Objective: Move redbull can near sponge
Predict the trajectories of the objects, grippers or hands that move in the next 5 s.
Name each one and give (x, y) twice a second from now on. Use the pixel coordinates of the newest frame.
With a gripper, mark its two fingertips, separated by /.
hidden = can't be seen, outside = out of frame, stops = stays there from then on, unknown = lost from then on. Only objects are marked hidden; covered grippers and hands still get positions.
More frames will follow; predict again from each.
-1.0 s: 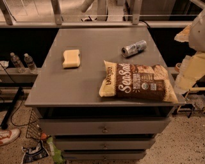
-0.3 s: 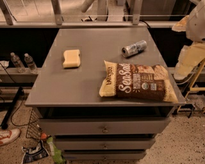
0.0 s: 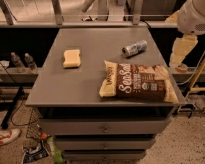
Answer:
silver Red Bull can: (134, 49) (134, 49) (134, 49) (134, 49) (134, 49) (135, 49) (137, 50) (130, 42) (122, 34) (111, 39) (108, 43)
robot gripper with yellow fingers: (166, 21)/(173, 66) (152, 19)/(161, 58) (139, 23)/(151, 57) (131, 30)/(144, 60) (127, 37)/(139, 62) (126, 43)/(136, 62) (127, 49)/(132, 60) (120, 38)/(125, 51) (111, 31)/(117, 44) (100, 34)/(108, 49) (96, 37)/(105, 52)

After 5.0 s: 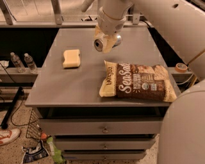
silver Red Bull can: (108, 43) (96, 44) (88, 48) (85, 51) (86, 53) (88, 51) (89, 49) (88, 49) (87, 50) (87, 51) (86, 53)
yellow sponge: (71, 59) (71, 59) (71, 59) (71, 58) (70, 57) (70, 56) (67, 58) stops
robot gripper with yellow fingers: (96, 37)/(105, 52) (85, 41)/(95, 54) (77, 45)/(87, 58) (75, 50)/(85, 61) (75, 52)/(85, 62) (77, 50)/(87, 61) (78, 48)/(88, 59) (77, 48)/(87, 59) (76, 48)/(86, 59) (76, 50)/(86, 61) (71, 45)/(91, 63)

